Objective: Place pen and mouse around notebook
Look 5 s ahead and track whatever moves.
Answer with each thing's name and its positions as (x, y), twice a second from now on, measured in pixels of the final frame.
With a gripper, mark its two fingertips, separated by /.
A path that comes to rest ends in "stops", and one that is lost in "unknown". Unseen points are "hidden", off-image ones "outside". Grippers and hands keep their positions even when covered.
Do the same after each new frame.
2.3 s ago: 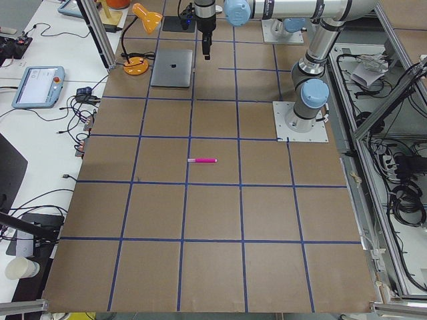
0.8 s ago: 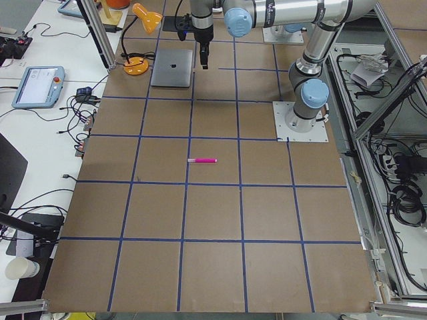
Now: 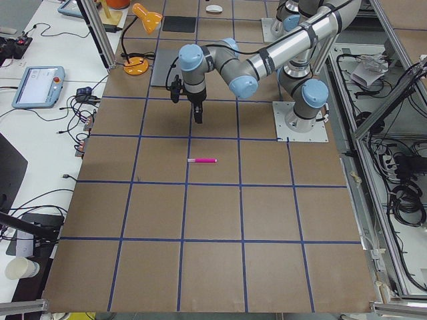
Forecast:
pink pen: (202, 161) (202, 161) (202, 161) (202, 161) (202, 161) (202, 161) (202, 160) (198, 154) (193, 148) (192, 127) (193, 102)
left gripper: (199, 123)/(198, 119) (198, 148)/(198, 143) (198, 155)/(198, 150) (199, 161)/(199, 155) (199, 167)/(199, 161) (199, 165)/(199, 161) (199, 164)/(199, 160) (196, 158)/(195, 154) (192, 151)/(191, 147) (192, 130)/(191, 127) (193, 104)/(191, 101)
right gripper: outside outside outside outside (208, 7)/(208, 3) (209, 9)/(209, 4) (211, 10)/(211, 5) (213, 11)/(213, 6) stops

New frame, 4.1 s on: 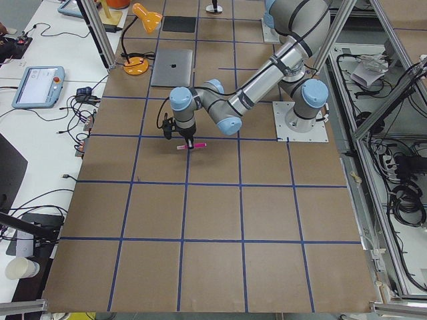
pink pen: (191, 146) (192, 120) (193, 95) (195, 76) (199, 68) (202, 63) (204, 65) (206, 67) stops
white computer mouse: (214, 9) (214, 9) (214, 9) (210, 8) (199, 7) (189, 7) (186, 14) (184, 21) stops
left gripper: (191, 149)/(190, 145) (192, 123)/(191, 120) (194, 97)/(192, 94) (196, 77)/(194, 75) (201, 70)/(198, 69) (204, 64)/(201, 64) (206, 66)/(202, 65) stops
right gripper: (216, 13)/(216, 7) (215, 12)/(215, 7) (215, 12)/(215, 7) (211, 12)/(211, 7) (200, 10)/(200, 5) (191, 11)/(191, 5) (187, 18)/(187, 13) (184, 24)/(184, 19) outside outside outside

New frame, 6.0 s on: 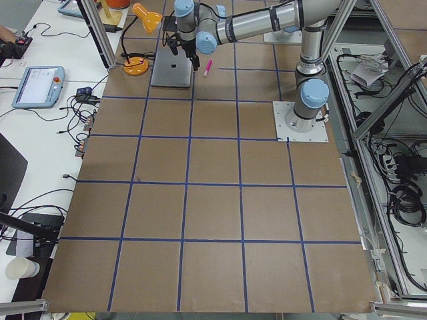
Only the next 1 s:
left gripper: (197, 71)/(194, 68) (197, 67)/(194, 64) (196, 63)/(195, 59)

